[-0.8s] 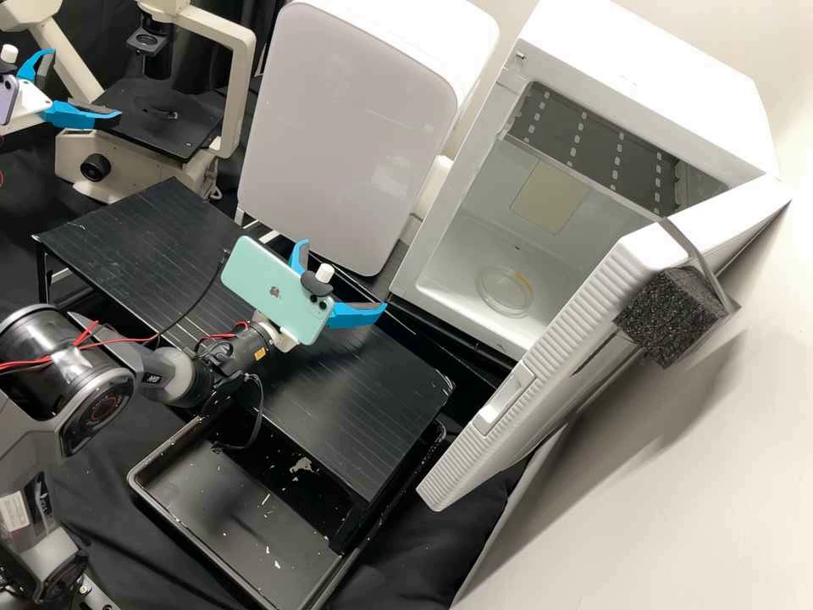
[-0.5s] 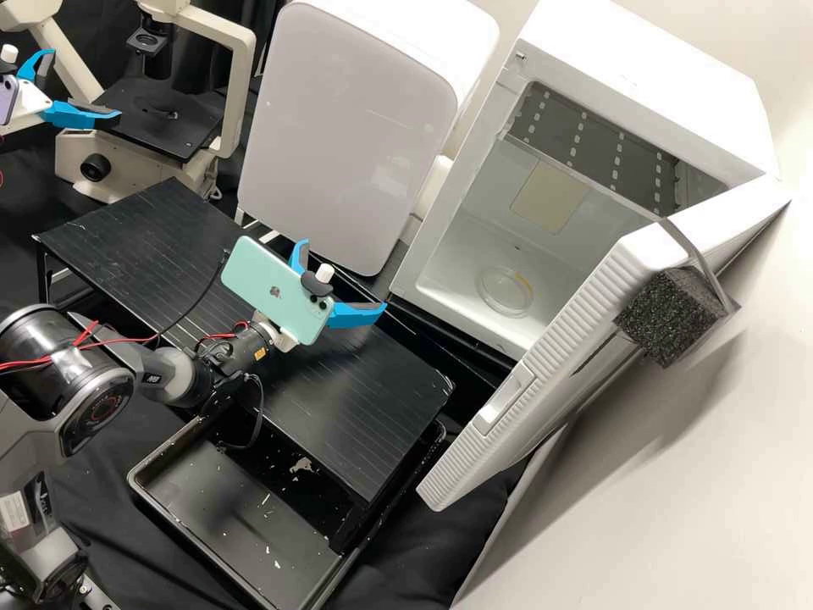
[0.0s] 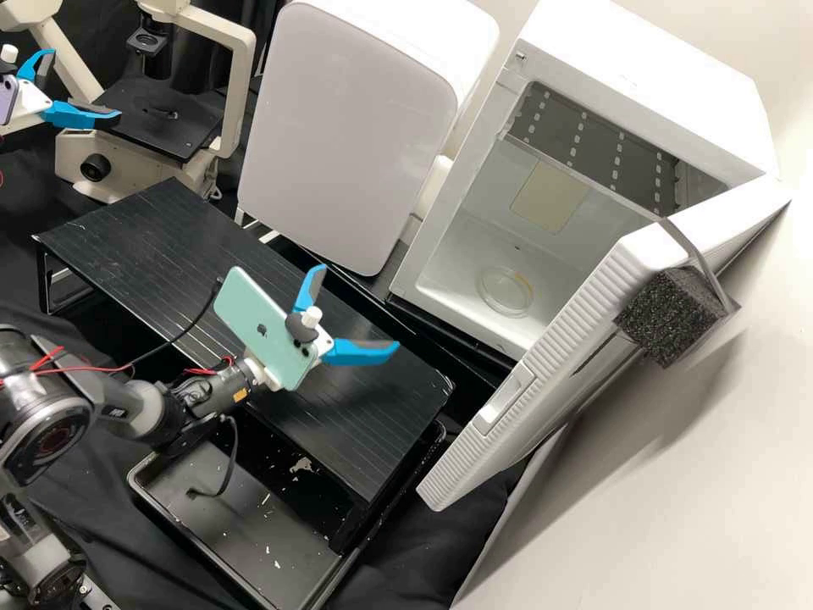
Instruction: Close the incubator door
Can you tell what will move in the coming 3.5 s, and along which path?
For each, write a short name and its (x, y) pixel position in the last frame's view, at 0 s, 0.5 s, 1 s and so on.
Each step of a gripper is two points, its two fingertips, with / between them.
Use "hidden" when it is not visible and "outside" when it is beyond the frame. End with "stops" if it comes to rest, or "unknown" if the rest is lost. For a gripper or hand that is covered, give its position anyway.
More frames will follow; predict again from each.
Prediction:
white ribbed incubator door: (601, 338) (601, 338) (606, 339) (610, 341) (615, 342) (599, 324) (582, 295) (568, 234)
robot's right gripper: (396, 352)/(323, 268) (422, 463)/(388, 351) (435, 508)/(416, 386) (447, 529)/(435, 401) (458, 522)/(443, 399) (452, 499)/(431, 373) (419, 423)/(374, 304) (365, 301)/(271, 217)

